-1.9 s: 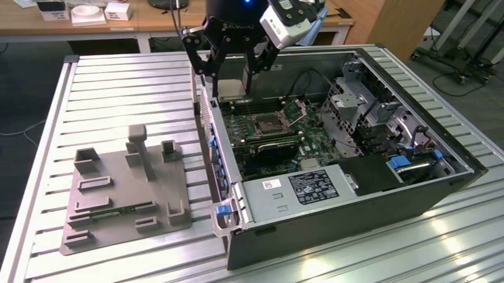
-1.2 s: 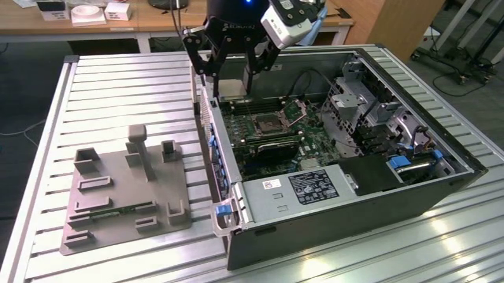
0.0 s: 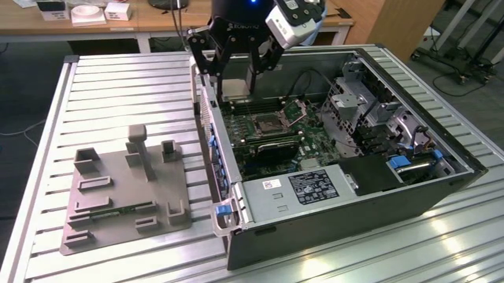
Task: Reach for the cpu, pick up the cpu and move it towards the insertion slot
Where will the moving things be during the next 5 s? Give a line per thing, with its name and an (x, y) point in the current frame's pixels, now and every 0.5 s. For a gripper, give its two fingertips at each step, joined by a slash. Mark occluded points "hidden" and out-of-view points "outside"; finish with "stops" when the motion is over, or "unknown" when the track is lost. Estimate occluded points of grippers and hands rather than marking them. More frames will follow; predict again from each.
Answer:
square silver CPU: (235, 89) (236, 88) (238, 88) (239, 88) (240, 88) (242, 88) (243, 88) (245, 88) (247, 88) stops
gripper: (266, 127)/(240, 129) (267, 127)/(242, 129) (268, 126)/(243, 129) (269, 126)/(244, 129) (270, 126)/(245, 129) (271, 126)/(247, 129) (273, 126)/(248, 129) (274, 126)/(249, 128) (276, 126)/(251, 128) stops

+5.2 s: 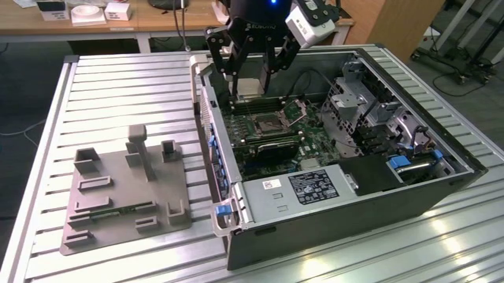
square silver CPU: (250, 87) (250, 87) (251, 88) (253, 88) (257, 88) (261, 89) (267, 89) (274, 90) (281, 90) (288, 91) (289, 89)
gripper: (278, 125)/(254, 128) (278, 125)/(254, 128) (279, 125)/(254, 128) (281, 126)/(257, 128) (284, 126)/(260, 129) (287, 126)/(263, 129) (292, 126)/(268, 129) (300, 125)/(277, 128) (305, 125)/(283, 128) (312, 125)/(291, 128) (311, 122)/(291, 124)

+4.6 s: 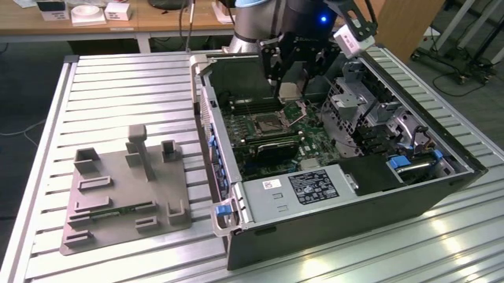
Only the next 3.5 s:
square silver CPU: (290, 91) (289, 88) (287, 85) (286, 83) (285, 80) (283, 77) (280, 74) (277, 70)
gripper: (313, 125)/(292, 127) (311, 121)/(290, 124) (308, 116)/(288, 118) (308, 111)/(288, 114) (307, 110)/(287, 112) (304, 107)/(285, 109) (301, 102)/(282, 103) (299, 99)/(281, 101)

